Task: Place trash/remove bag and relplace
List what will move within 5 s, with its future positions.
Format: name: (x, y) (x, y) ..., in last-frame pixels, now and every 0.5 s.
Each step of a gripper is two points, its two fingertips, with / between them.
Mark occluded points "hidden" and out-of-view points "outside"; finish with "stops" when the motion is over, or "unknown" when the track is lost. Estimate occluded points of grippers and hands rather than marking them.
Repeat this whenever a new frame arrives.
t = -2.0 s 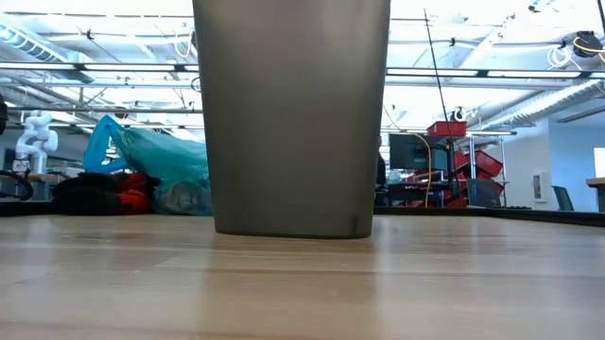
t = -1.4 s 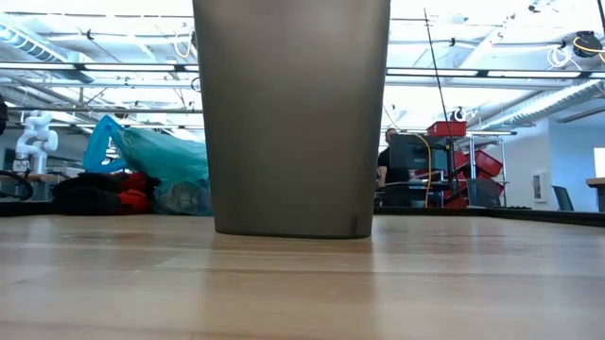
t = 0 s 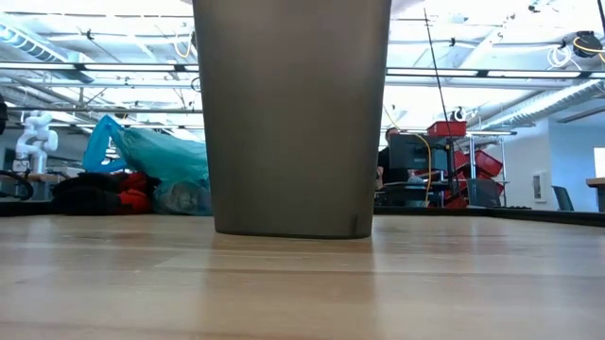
pale pink trash bag with blue trim: (302, 2) hidden hidden hidden hidden (288, 9) (313, 7) (317, 3) hidden (291, 8) (290, 8)
robot's right gripper: outside outside outside outside outside outside outside outside (321, 27)/(321, 27) (335, 35)/(335, 35) (338, 59)/(338, 59)

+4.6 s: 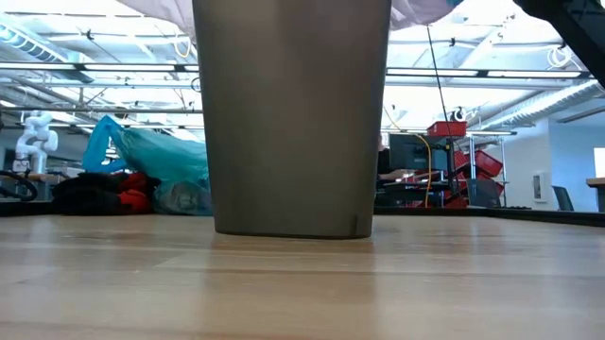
dark gray trash bin: (292, 110) (292, 110) (292, 110) (295, 110) (300, 110) (304, 110) (304, 110) (304, 110) (304, 110) (304, 110) (310, 110)
pale pink trash bag with blue trim: (291, 8) (290, 8) (289, 8) (291, 10) (296, 13) (301, 15) (301, 15) (299, 15) (296, 15) (306, 9) (328, 9)
robot's right gripper: (336, 41)/(336, 41) (338, 50)/(338, 50) outside (326, 60)/(326, 60) outside outside outside outside outside outside outside

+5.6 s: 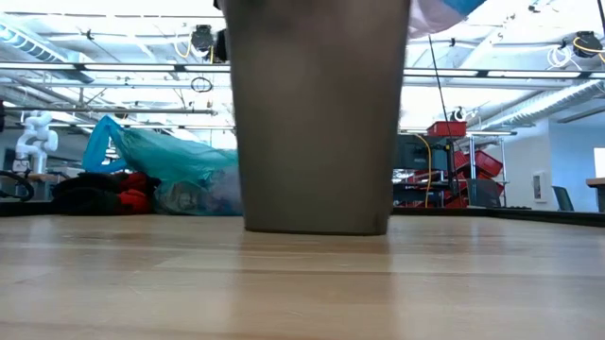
dark gray trash bin: (317, 110) (327, 110) (332, 110) (332, 110) (332, 110) (332, 110) (333, 111) (330, 112) (349, 99) (383, 106) (409, 118)
pale pink trash bag with blue trim: (354, 9) (368, 13) (373, 16) (373, 15) (373, 15) (365, 15) (365, 13) (369, 5) hidden hidden hidden
robot's left gripper: (296, 38)/(296, 38) outside outside outside outside outside outside (324, 70)/(324, 70) (326, 75)/(328, 69) (342, 15)/(342, 14) outside

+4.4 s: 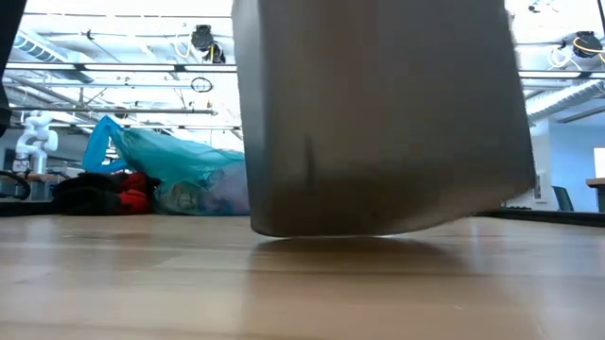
dark gray trash bin: (378, 104) (404, 116) (429, 128) (440, 132) stops
robot's left gripper: (341, 22)/(341, 22) outside outside outside outside outside outside outside outside outside outside

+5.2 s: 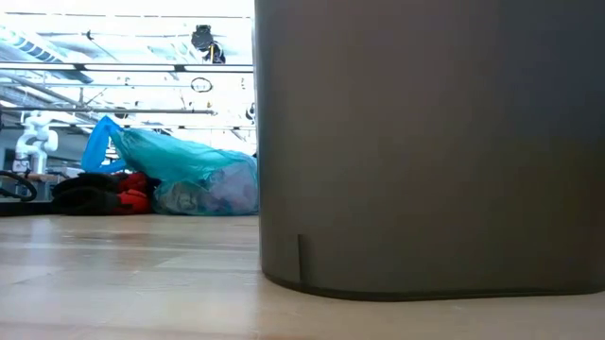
dark gray trash bin: (440, 132) (440, 132) (434, 133) (434, 136) (435, 140) (435, 142) (435, 122) (380, 126) (358, 128) stops
pale pink trash bag with blue trim: hidden hidden hidden hidden hidden hidden hidden (288, 5) (288, 8) (288, 8) (298, 13)
robot's right gripper: outside outside outside outside outside outside outside (364, 58)/(364, 58) (351, 26)/(351, 26) outside outside

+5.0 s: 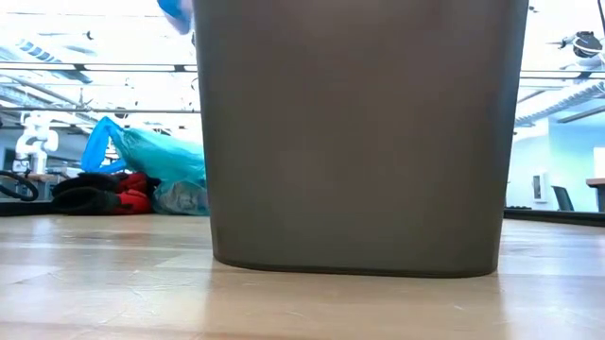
dark gray trash bin: (358, 128) (358, 128) (358, 128) (358, 128) (358, 128) (355, 128) (346, 127) stops
pale pink trash bag with blue trim: (298, 13) (298, 13) (299, 14) (306, 16) (312, 19) hidden (326, 33) hidden hidden hidden hidden
robot's left gripper: outside outside outside outside outside (325, 8)/(325, 8) outside outside outside outside outside

